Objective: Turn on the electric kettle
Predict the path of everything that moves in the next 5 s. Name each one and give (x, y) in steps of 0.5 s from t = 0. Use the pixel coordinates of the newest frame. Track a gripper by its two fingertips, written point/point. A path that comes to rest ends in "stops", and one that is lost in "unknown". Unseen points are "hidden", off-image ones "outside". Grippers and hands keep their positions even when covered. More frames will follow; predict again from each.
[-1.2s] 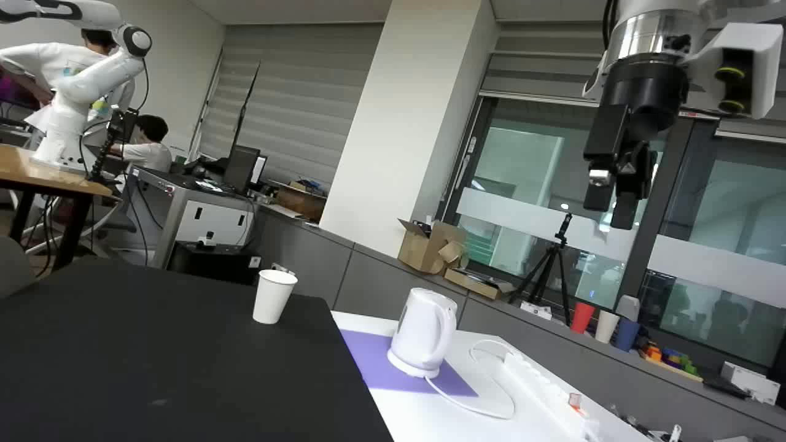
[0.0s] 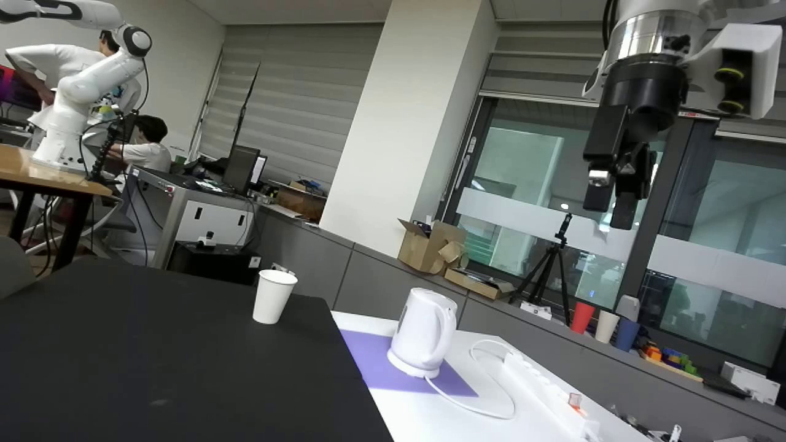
gripper: (617, 226)/(596, 210) (583, 248)/(566, 246) (545, 271)/(542, 271) (546, 267)/(545, 267) (538, 267)/(537, 267) (503, 283)/(503, 283) (469, 296)/(469, 295) (462, 307)/(462, 307) (461, 311)/(460, 311) (454, 312)/(454, 312) (448, 309)/(448, 309)

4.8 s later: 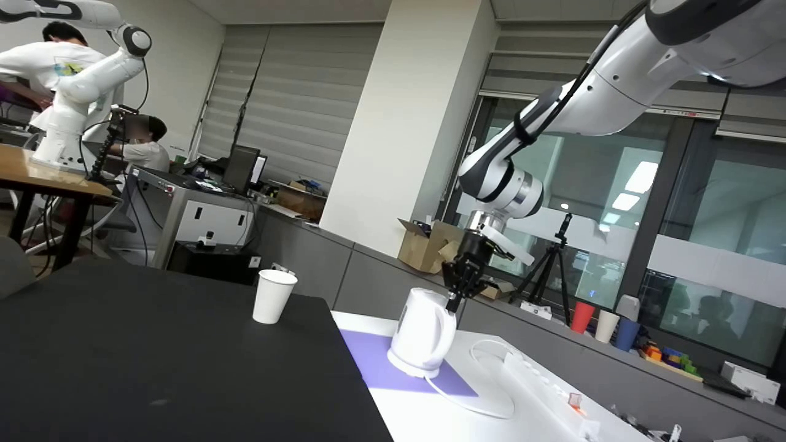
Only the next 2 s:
gripper: (451, 312)/(451, 312) (443, 302)/(442, 302) (435, 287)/(435, 287) (458, 257)/(449, 255) (484, 233)/(464, 228)

